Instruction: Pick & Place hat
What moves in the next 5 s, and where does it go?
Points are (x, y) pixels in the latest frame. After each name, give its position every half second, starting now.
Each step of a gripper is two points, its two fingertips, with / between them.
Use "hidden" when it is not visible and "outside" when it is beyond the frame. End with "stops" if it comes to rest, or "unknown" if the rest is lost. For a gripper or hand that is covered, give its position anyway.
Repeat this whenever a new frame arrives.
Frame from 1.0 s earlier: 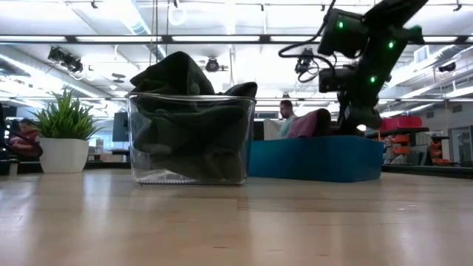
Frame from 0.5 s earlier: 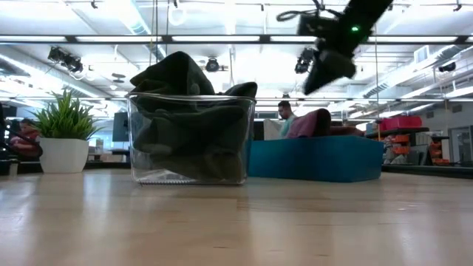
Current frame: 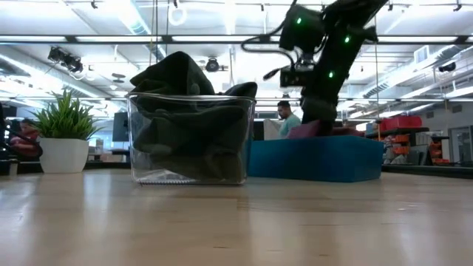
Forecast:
robot's left gripper: outside outside (198, 4)/outside outside (105, 15)/(105, 8) outside (121, 21)/(115, 10) (119, 29)/(112, 20) (117, 57)/(109, 50) (117, 61)/(109, 53) (117, 61)/(109, 53)
robot's right gripper: (301, 133)/(301, 133) (310, 154)/(310, 154) (305, 87)/(305, 86) outside outside/(363, 7) (394, 2)/(385, 13) (394, 14)/(387, 24) (384, 42)/(378, 50) (381, 52)/(374, 60) stops

